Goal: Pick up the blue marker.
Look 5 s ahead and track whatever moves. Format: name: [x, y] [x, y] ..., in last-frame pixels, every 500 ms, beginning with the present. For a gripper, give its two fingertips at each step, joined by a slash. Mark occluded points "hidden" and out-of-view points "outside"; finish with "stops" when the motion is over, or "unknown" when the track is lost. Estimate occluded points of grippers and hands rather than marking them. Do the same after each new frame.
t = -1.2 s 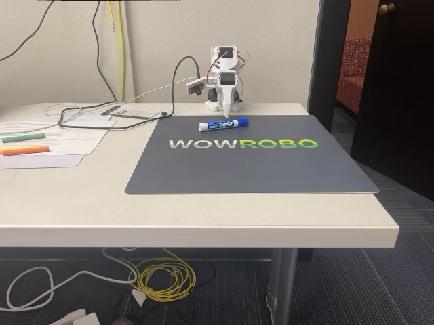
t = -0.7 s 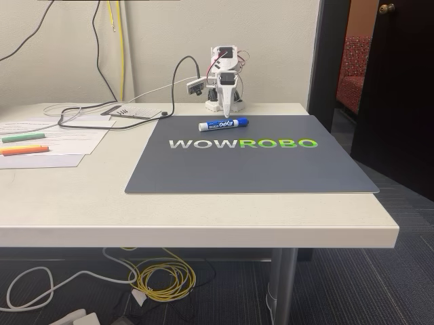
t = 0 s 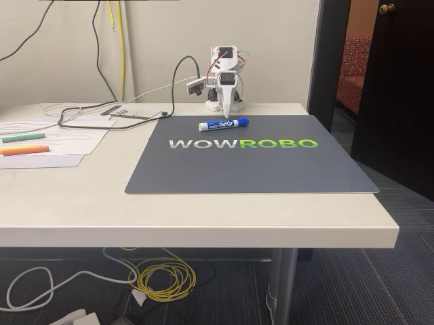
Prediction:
gripper: [228, 118]/[228, 118] [228, 118]/[228, 118] [228, 118]/[228, 118] [228, 118]/[228, 118] [226, 113]/[226, 113] [221, 91]/[221, 91] [216, 107]/[216, 107] [219, 115]/[219, 115] [218, 120]/[220, 121] [218, 125]/[220, 127] [218, 128]/[220, 130]

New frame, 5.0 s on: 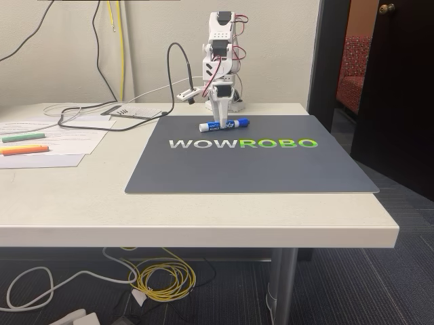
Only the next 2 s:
blue marker: [224, 125] [226, 118] [228, 107] [231, 77] [233, 47]
gripper: [218, 128]/[220, 130] [218, 128]/[219, 128] [224, 108]/[225, 108] [228, 79]/[228, 77] [228, 52]/[228, 48]

